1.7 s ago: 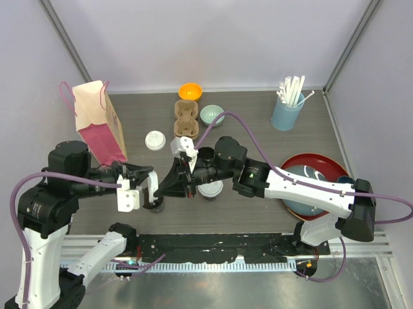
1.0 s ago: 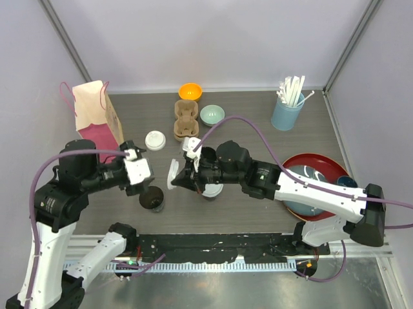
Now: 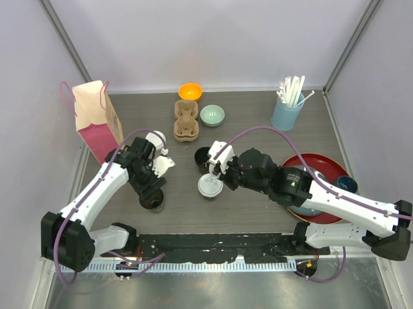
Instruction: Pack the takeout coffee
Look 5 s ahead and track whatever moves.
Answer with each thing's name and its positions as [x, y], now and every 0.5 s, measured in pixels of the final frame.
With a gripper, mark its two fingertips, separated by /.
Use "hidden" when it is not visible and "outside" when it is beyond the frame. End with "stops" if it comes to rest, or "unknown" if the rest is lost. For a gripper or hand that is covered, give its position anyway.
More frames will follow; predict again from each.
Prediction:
white cup lid: [214, 171] [216, 169] [214, 170] [201, 178] [181, 188] hidden [195, 178] [184, 175] stops
black coffee cup: [152, 199] [164, 194] [176, 189] [179, 189] [179, 189] [179, 189] hidden hidden hidden hidden hidden
robot's left gripper: [141, 187]/[149, 198] [153, 191]/[153, 191] [172, 182]/[173, 182] [168, 168]/[180, 181] [142, 153]/[159, 159] [142, 155]/[158, 160] [155, 152]/[167, 156] [166, 167]/[176, 169] [172, 170]/[175, 170] [175, 171]/[175, 171] [176, 170]/[176, 170]
robot's right gripper: [214, 171]/[214, 171] [217, 172]/[217, 172] [217, 171]/[217, 171] [210, 174]/[210, 174] [185, 177]/[185, 177] [181, 186]/[181, 186] [201, 187]/[201, 187] [190, 182]/[190, 182] [186, 182]/[186, 182] [187, 184]/[186, 184] [192, 188]/[183, 180]

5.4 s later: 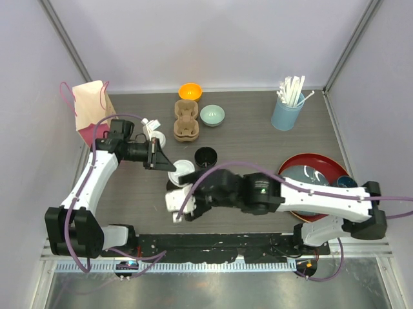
white cup lid: [181, 173] [179, 165] [181, 159] [181, 158] [180, 158] [182, 160] [183, 167] [179, 182] stops
robot's left gripper: [175, 168]/[175, 168] [172, 162]/[173, 161] [173, 156]/[173, 156] [173, 155]/[173, 154] [173, 156]/[173, 156] [169, 160]/[174, 156] [152, 151]/[166, 150] [148, 157]/[156, 157] [149, 159]/[156, 159] [150, 161]/[157, 162] [153, 166]/[161, 166]
robot's right gripper: [188, 196]/[185, 176] [195, 156]/[206, 152] [189, 160]/[197, 158] [187, 159]/[194, 158] [190, 159]/[190, 159] [193, 159]/[193, 159] [186, 161]/[186, 161] [186, 181]/[186, 181] stops

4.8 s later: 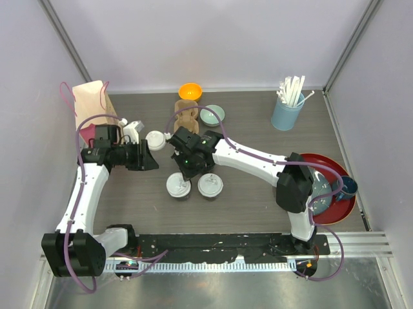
white cup lid: [179, 185] [181, 179] [189, 157] [185, 152] [184, 148] [189, 140] [191, 143] [181, 167] [178, 181] [179, 183] [179, 185]
robot's left gripper: [151, 165]/[158, 166] [158, 166]/[168, 167] [168, 151]/[172, 153] [175, 147]/[176, 149] [177, 151]/[177, 151] [177, 152]/[177, 152] [175, 152]/[176, 152] [156, 152]/[163, 153] [160, 171]/[165, 173] [163, 177]/[169, 180] [165, 177]/[171, 180]
robot's right gripper: [186, 180]/[186, 180] [190, 175]/[190, 175] [200, 153]/[200, 153] [196, 148]/[196, 148] [194, 143]/[194, 143] [197, 137]/[197, 137] [205, 136]/[205, 136] [190, 165]/[190, 165] [187, 176]/[187, 176] [188, 178]/[188, 178] [187, 181]/[187, 181]

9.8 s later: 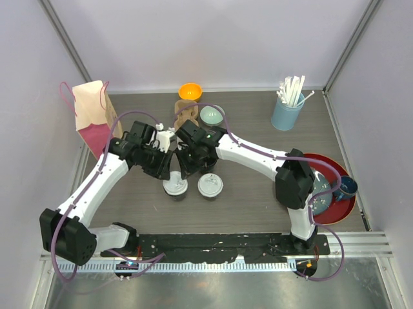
white cup lid: [175, 183] [176, 185] [177, 186] [177, 184] [177, 184] [176, 179] [200, 148] [221, 150] [226, 147] [239, 147] [243, 151]
black coffee cup: [176, 189] [176, 189] [176, 190] [176, 189] [176, 189] [176, 189] [176, 189] [179, 189] [192, 189] [210, 189] [210, 190]
black cup with white lid: [210, 187] [210, 187] [210, 187] [210, 187] [210, 187] [210, 187] [210, 187] [210, 187] [217, 186] [233, 185] [240, 184]
robot's left gripper: [164, 175]/[170, 178] [164, 176]/[169, 179] [165, 179]/[170, 181] [164, 178]/[170, 180] [163, 177]/[170, 181] [161, 170]/[171, 176] [162, 179]/[172, 186] [173, 183]/[173, 183] [187, 181]/[187, 181] [206, 180]/[206, 181] [209, 180]/[209, 180]
robot's right gripper: [183, 179]/[183, 179] [183, 179]/[183, 179] [186, 182]/[186, 182] [185, 180]/[185, 180] [185, 179]/[185, 179] [184, 175]/[184, 175] [209, 146]/[209, 146] [232, 149]/[232, 149] [237, 146]/[237, 146] [249, 146]/[249, 146] [255, 149]/[255, 149]

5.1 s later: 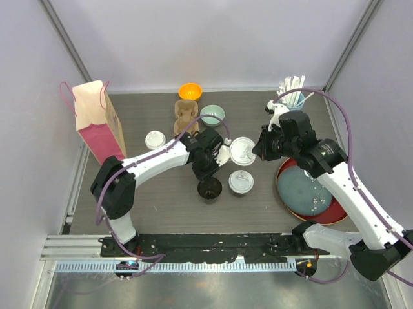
white cup lid: [243, 151] [226, 163] [209, 174] [198, 182] [197, 184] [196, 185] [195, 185] [195, 186] [196, 187] [198, 189] [201, 190]
black coffee cup: [210, 190] [205, 189] [200, 188] [197, 188] [197, 188] [196, 188] [196, 188] [196, 188] [196, 189] [198, 191] [201, 192]
robot's left gripper: [206, 182]/[206, 182] [191, 177]/[196, 184] [171, 160]/[181, 170] [164, 165]/[175, 173] [164, 165]/[176, 174] [168, 168]/[177, 175] [177, 179]/[187, 180] [181, 182]/[188, 182] [185, 188]/[189, 187] [188, 190]/[191, 190] [191, 191]/[193, 190]
robot's right gripper: [254, 150]/[254, 150] [243, 157]/[243, 157] [214, 179]/[214, 179] [204, 176]/[204, 176] [205, 179]/[205, 179] [204, 180]/[204, 180] [204, 180]/[204, 180] [204, 181]/[204, 181] [204, 182]/[204, 182] [207, 185]/[207, 185] [209, 186]/[209, 186]

